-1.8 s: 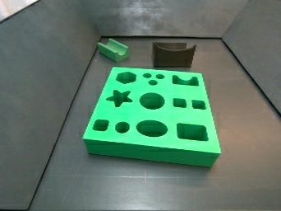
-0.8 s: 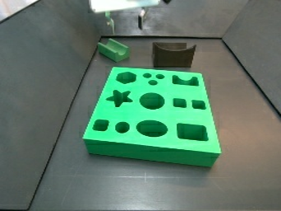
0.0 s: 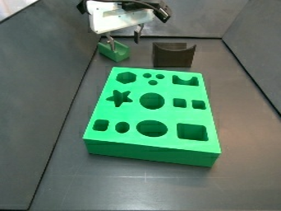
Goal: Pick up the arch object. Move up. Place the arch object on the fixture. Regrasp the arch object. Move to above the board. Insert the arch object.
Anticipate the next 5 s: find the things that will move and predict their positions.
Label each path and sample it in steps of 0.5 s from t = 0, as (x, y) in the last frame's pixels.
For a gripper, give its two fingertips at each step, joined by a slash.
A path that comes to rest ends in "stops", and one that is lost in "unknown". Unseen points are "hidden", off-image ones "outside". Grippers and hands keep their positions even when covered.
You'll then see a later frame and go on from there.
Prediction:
green arch block: (114, 50) (112, 48) (114, 50) (114, 50) (114, 50) (115, 49) (116, 48) (115, 46) (114, 36) (113, 24) (113, 11)
gripper: (136, 44)/(115, 50) (132, 44)/(112, 51) (131, 43)/(113, 52) (130, 47)/(113, 56) (130, 52)/(113, 61) (126, 54)/(118, 58) (126, 53)/(119, 56) (126, 52)/(118, 56) (125, 41)/(117, 45) (125, 31)/(117, 34) (124, 14)/(115, 17)

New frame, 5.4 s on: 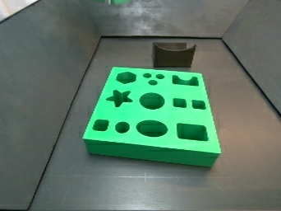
green arch block: (112, 0) hidden hidden hidden (165, 1) (172, 3) (175, 12) (173, 31) (174, 39) (174, 45) (174, 46)
gripper: (124, 0)/(114, 3) outside outside outside (174, 5)/(161, 5) (184, 5)/(170, 6) (186, 8)/(172, 9) (182, 34)/(170, 33) (182, 48)/(170, 47) (187, 48)/(165, 48) (194, 33)/(166, 33)

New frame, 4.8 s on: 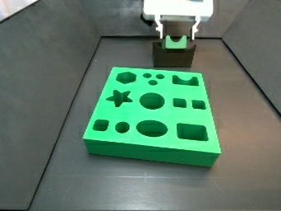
gripper: (192, 41)/(165, 40) (196, 20)/(167, 20) (202, 4)/(170, 2) (202, 2)/outside (200, 2)/outside (198, 0)/outside outside outside (193, 2)/(163, 0) (188, 26)/(161, 26) (185, 43)/(160, 44)

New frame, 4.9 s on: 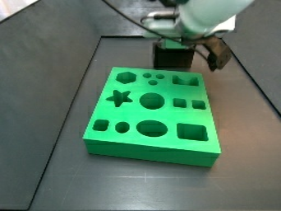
green arch block: (174, 46) (174, 46) (174, 46) (171, 27) (168, 9) hidden hidden hidden hidden (147, 2) (169, 11)
gripper: (186, 40)/(160, 41) (186, 47)/(161, 47) (179, 47)/(168, 47) (176, 32)/(164, 33) (175, 11)/(162, 11) outside outside outside outside outside outside

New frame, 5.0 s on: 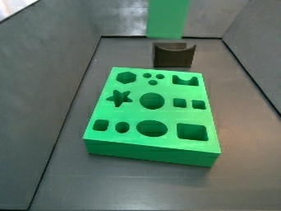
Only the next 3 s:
green arch block: (169, 11) (182, 34) (185, 44) (188, 53) (190, 60) (192, 65) (190, 75)
gripper: outside (193, 30)/(173, 29) (201, 46)/(183, 44) (204, 55)/(187, 54) (199, 57)/(182, 56) (202, 64)/(185, 62) (198, 76)/(182, 75)

